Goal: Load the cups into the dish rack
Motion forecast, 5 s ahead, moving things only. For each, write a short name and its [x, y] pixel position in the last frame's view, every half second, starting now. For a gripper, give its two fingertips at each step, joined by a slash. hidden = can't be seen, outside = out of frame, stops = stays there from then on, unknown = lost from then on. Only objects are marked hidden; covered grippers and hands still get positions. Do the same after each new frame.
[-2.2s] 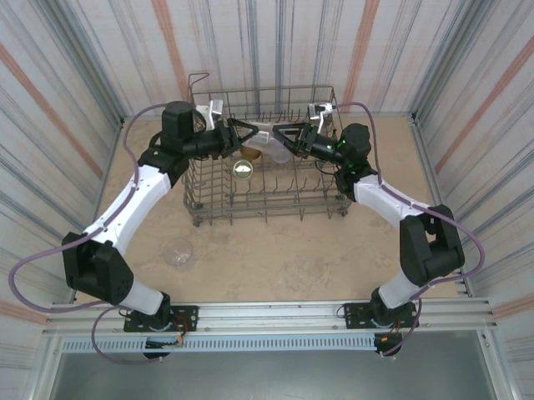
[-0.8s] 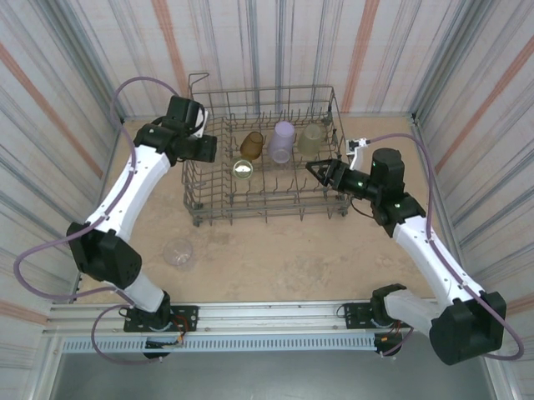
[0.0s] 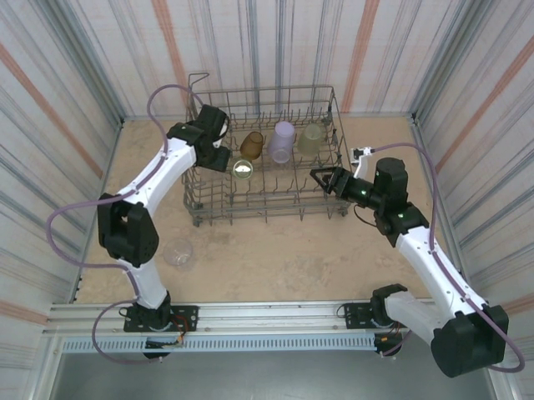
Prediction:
robot's left gripper: [201, 159]/[222, 163] [198, 159]/[219, 165] [199, 161]/[219, 166] [200, 158]/[220, 160] [192, 162]/[221, 165] [190, 152]/[220, 154] [186, 138]/[217, 139] [175, 126]/[210, 124] [162, 143]/[199, 141] [149, 189]/[185, 185] [162, 216]/[197, 212]
robot's right gripper: [312, 172]/[323, 177] [314, 174]/[325, 180] [316, 173]/[327, 179] [319, 172]/[331, 177] [319, 172]/[331, 178] [319, 173]/[331, 178] [319, 172]/[331, 178] [302, 169]/[319, 174] [287, 181]/[308, 181] [293, 185]/[315, 183] [303, 183]/[326, 184]

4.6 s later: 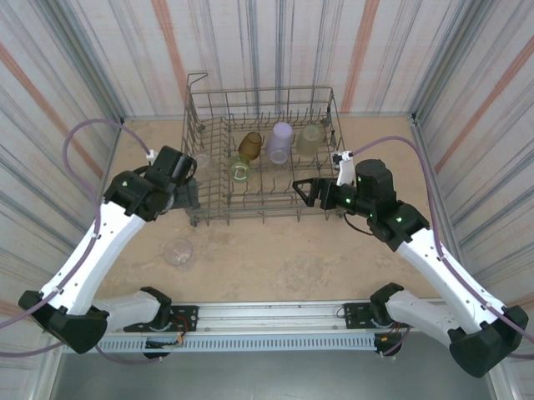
clear plastic cup: [179, 254] [179, 254] [179, 254] [179, 254] hidden hidden [178, 250] [169, 242] [156, 230] hidden hidden
robot's left gripper: [151, 195]/[188, 191] [165, 221]/[199, 217] [175, 239]/[208, 235] [178, 245]/[206, 241] [184, 252]/[203, 249] [192, 253]/[193, 253] [188, 248]/[190, 248] [183, 238]/[184, 238] [170, 223]/[171, 223] [153, 199]/[155, 198] [163, 162]/[164, 162]
robot's right gripper: [295, 185]/[317, 184] [304, 183]/[327, 185] [305, 184]/[327, 186] [306, 182]/[329, 185] [306, 183]/[328, 186] [301, 185]/[324, 188] [299, 185]/[321, 189] [295, 183]/[318, 187] [295, 182]/[317, 186] [294, 181]/[316, 185] [288, 173]/[310, 177]

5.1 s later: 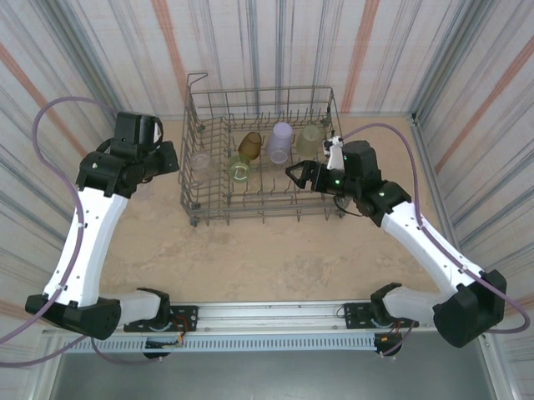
clear plastic cup: hidden [179, 146] [200, 143] [218, 141] [224, 141] [229, 143] [231, 144] [229, 145] [226, 146] [222, 148] [220, 148]
robot's left gripper: [166, 157]/[167, 157] [180, 139]/[181, 139] [199, 139]/[199, 139] [211, 132]/[211, 132] [214, 134]/[214, 133] [217, 137]/[217, 136] [220, 136]/[220, 135] [218, 134]/[218, 133] [220, 142]/[220, 136] [216, 141]/[216, 140] [216, 142]/[216, 141]
robot's right gripper: [287, 171]/[309, 176] [279, 163]/[299, 168] [272, 157]/[289, 163] [264, 152]/[278, 160] [254, 145]/[263, 154] [240, 137]/[248, 147] [238, 134]/[243, 146] [238, 131]/[240, 140] [235, 135]/[237, 143] [232, 139]/[234, 147] [229, 137]/[232, 147]

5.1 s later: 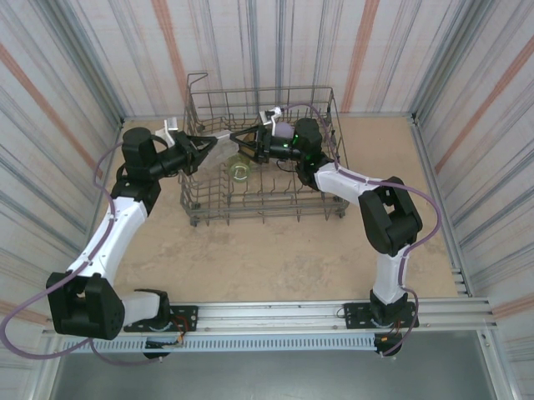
clear plastic cup: [219, 148] [225, 142] [229, 140] [233, 141] [229, 146] [217, 154] [208, 161] [205, 170] [202, 180] [199, 188] [198, 192]
robot's left gripper: [216, 141]/[216, 140] [219, 133]/[219, 131] [228, 133]/[228, 132] [229, 138]/[229, 136] [213, 151]/[215, 138] [176, 153]/[185, 134] [156, 165]/[169, 146] [137, 187]/[148, 165] [137, 190]/[147, 168] stops
robot's right gripper: [230, 137]/[234, 147] [231, 134]/[233, 145] [231, 129]/[230, 140] [235, 130]/[235, 139] [233, 136]/[237, 143] [214, 142]/[224, 142] [210, 158]/[224, 153] [198, 169]/[213, 158] [197, 181]/[210, 168] [194, 190]/[206, 177] [192, 202]/[203, 186]

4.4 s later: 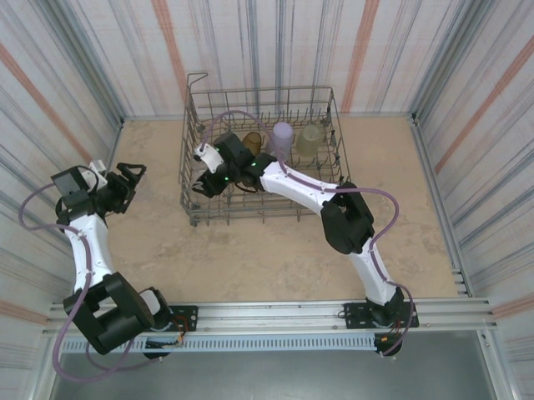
clear plastic cup: [199, 188] [199, 191] [198, 195] stops
robot's left gripper: [135, 190]/[144, 168] [136, 191]/[145, 168] [135, 191]/[144, 168] [136, 191]/[145, 168] [136, 191]/[145, 169] [135, 191]/[144, 169] [135, 191]/[144, 169] [131, 197]/[141, 173] [129, 182]/[147, 161] [133, 177]/[156, 162] [140, 181]/[156, 172]
robot's right gripper: [194, 188]/[206, 175] [192, 202]/[203, 186] [191, 202]/[206, 179] [189, 199]/[205, 175] [189, 196]/[205, 172] [194, 194]/[211, 169] [197, 196]/[215, 171] [214, 205]/[234, 178] [236, 212]/[257, 186] [255, 206]/[278, 182] [258, 203]/[281, 180]

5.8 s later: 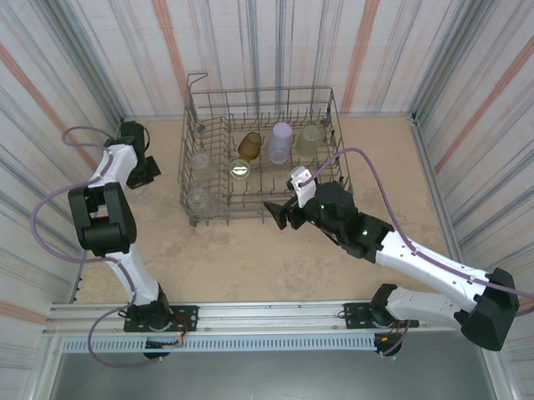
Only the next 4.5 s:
clear plastic cup: [138, 184] [140, 177] [143, 169] [145, 162] [156, 146] [177, 140] [200, 136] [212, 135] [224, 135] [234, 134]
robot's left gripper: [146, 183]/[147, 182] [146, 178]/[147, 178] [149, 170]/[150, 169] [142, 155]/[143, 154] [149, 141]/[149, 141] [158, 132]/[158, 132] [190, 133]/[190, 133] [207, 129]/[207, 129] [218, 131]/[218, 131] [224, 130]/[224, 130]
robot's right gripper: [266, 203]/[291, 183] [259, 202]/[285, 183] [250, 203]/[276, 187] [254, 191]/[279, 181] [252, 176]/[275, 171] [253, 148]/[270, 152] [239, 136]/[250, 145] [233, 130]/[240, 138] [236, 126]/[243, 134] [237, 126]/[243, 134]

